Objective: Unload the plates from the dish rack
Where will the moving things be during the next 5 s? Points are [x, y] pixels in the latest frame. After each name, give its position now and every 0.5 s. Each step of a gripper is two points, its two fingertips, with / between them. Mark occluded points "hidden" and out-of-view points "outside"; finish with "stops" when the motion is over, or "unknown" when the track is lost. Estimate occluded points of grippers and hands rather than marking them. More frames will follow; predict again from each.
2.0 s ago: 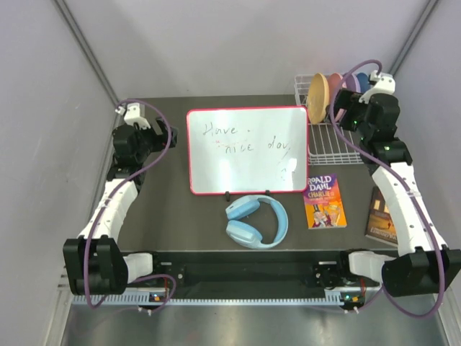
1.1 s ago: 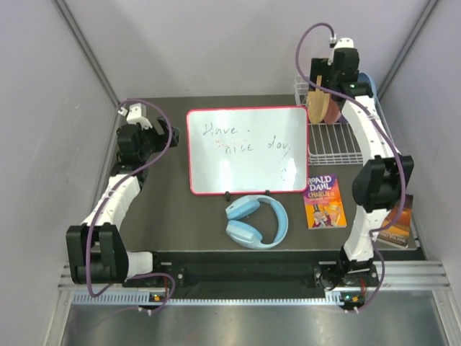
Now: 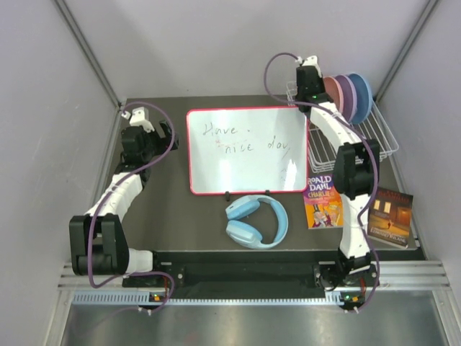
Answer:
yellow plate: hidden [323, 73] [311, 39] [258, 82] [233, 129] [227, 147] [219, 146] [170, 129] [144, 145] [156, 165] [158, 169]
robot's left gripper: [156, 140]/[177, 135] [152, 141]/[174, 135] [158, 131]/[179, 126] [178, 106]/[192, 104] [196, 134]/[207, 136] [198, 142]/[207, 143] [194, 146]/[195, 146] [143, 138]/[144, 137] [124, 165]/[125, 164] [140, 179]/[141, 177] [129, 187]/[139, 174]
robot's right gripper: [322, 94]/[323, 94] [330, 75]/[331, 75] [333, 48]/[334, 48] [280, 85]/[281, 85] [256, 131]/[257, 131] [251, 149]/[252, 149] [249, 148]/[263, 147] [296, 136]/[315, 137] [308, 140]/[327, 141] [316, 138]/[334, 141] [324, 108]/[343, 111]

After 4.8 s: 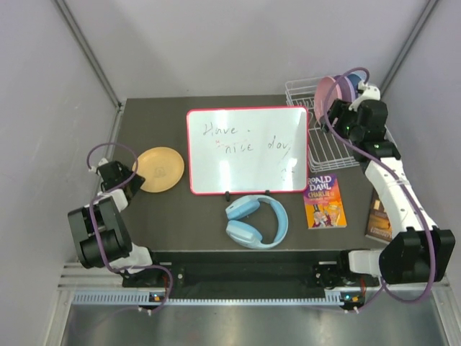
pink plate: [328, 102] [328, 102] [326, 102] hidden hidden [318, 94] [263, 130] [239, 147] [239, 147] [215, 133] [156, 120]
robot's left gripper: [136, 187]/[143, 178] [119, 178]/[130, 164] [134, 152]/[145, 142] [140, 150]/[150, 140] [145, 149]/[156, 141] [169, 138]/[181, 135] [205, 138]/[215, 139] [211, 139]/[211, 139] [215, 142]/[217, 142] [207, 142]/[208, 142] [130, 130]/[130, 130]
robot's right gripper: [322, 119]/[340, 122] [329, 97]/[348, 98] [332, 106]/[342, 105] [334, 103]/[337, 102] [355, 95]/[358, 96] [322, 116]/[325, 117] [263, 154]/[266, 154] [256, 154]/[258, 154] [255, 155]/[257, 155] [251, 155]/[266, 154] [303, 136]/[324, 138]

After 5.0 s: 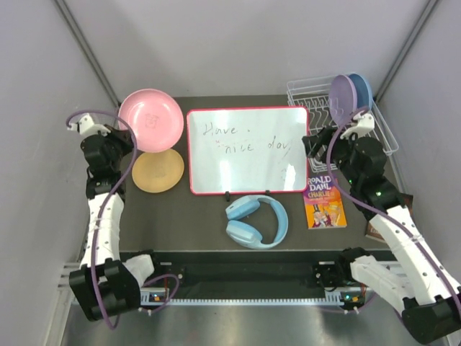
pink plate: [151, 120] [154, 145] [159, 163] [163, 167] stops
purple plate: [343, 99] [343, 99] [343, 99] [343, 99] [341, 100] [339, 100] hidden [341, 92] [278, 133] [256, 148] [194, 121]
robot's left gripper: [128, 132]/[128, 131] [136, 167]/[136, 166] [136, 174]/[139, 171] [131, 175]/[145, 159] [140, 152]/[153, 140] [150, 152]/[162, 142] [155, 154]/[168, 145] [165, 146]/[178, 140] [212, 146]/[224, 145] [232, 147]/[233, 147] [180, 130]/[182, 129]
robot's right gripper: [305, 137]/[325, 138] [310, 139]/[330, 142] [321, 124]/[342, 128] [334, 100]/[357, 104] [341, 100]/[358, 100] [352, 102]/[354, 102] [356, 105]/[358, 105] [363, 99]/[365, 100] [286, 156]/[288, 156] [268, 161]/[270, 161] [277, 158]/[289, 159]

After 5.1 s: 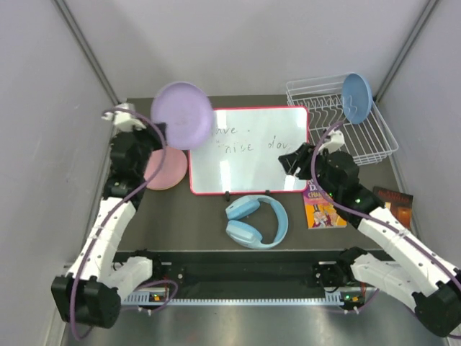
purple plate: [182, 115] [149, 145] [157, 157] [161, 164] stops
blue plate: [357, 98] [357, 98] [357, 98] [357, 98] [356, 98] [355, 98] [360, 95] [371, 89] [319, 120] [273, 152] [247, 169]
robot's left gripper: [161, 125]/[164, 124] [132, 156]/[134, 155] [141, 169]/[143, 167] [142, 175]/[153, 164] [134, 173]/[150, 157] [159, 148]/[172, 138] [162, 149]/[174, 139] [162, 150]/[175, 141] [173, 146]/[185, 140] [212, 146]/[225, 148] [227, 151]/[228, 151]
robot's right gripper: [281, 156]/[294, 158] [296, 154]/[310, 156] [311, 135]/[326, 138] [338, 113]/[355, 118] [359, 95]/[377, 100] [364, 95]/[372, 95] [365, 96]/[367, 96] [376, 93]/[378, 93] [362, 99]/[364, 100] [292, 164]/[293, 164] [266, 173]/[267, 173]

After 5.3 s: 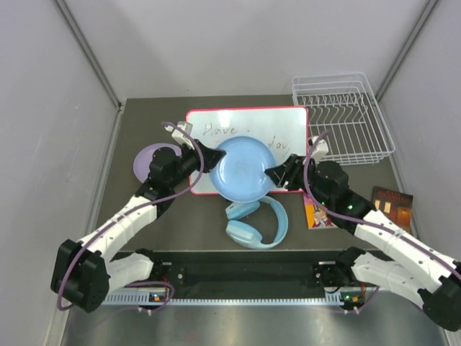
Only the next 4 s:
blue plate: [243, 169] [185, 132] [163, 147] [157, 160] [161, 161] stops
robot's left gripper: [222, 151]/[224, 151] [156, 124]/[158, 124] [122, 159]/[124, 158] [134, 163]/[136, 161] [135, 164]/[144, 156] [131, 164]/[147, 150] [132, 146]/[151, 137] [150, 141]/[169, 139] [163, 147]/[186, 149]
robot's right gripper: [267, 170]/[276, 170] [294, 163]/[310, 165] [293, 167]/[310, 168] [298, 167]/[321, 170] [300, 166]/[323, 169] [303, 165]/[328, 169] [314, 164]/[339, 168] [323, 168]/[349, 172] [333, 169]/[359, 176]

